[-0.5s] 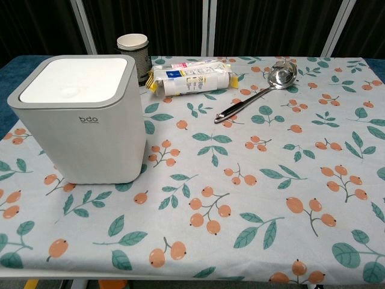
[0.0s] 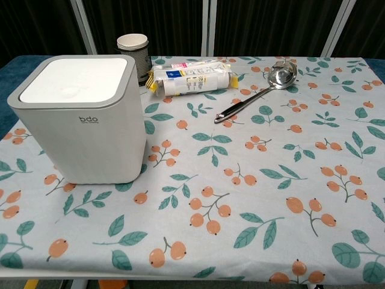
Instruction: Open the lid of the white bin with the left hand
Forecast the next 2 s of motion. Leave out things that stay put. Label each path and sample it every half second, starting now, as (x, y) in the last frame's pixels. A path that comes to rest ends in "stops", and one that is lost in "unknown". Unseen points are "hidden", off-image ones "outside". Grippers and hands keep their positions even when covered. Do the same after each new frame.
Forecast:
white bin lid: (75, 80) (75, 80) (76, 80) (75, 51) (80, 38)

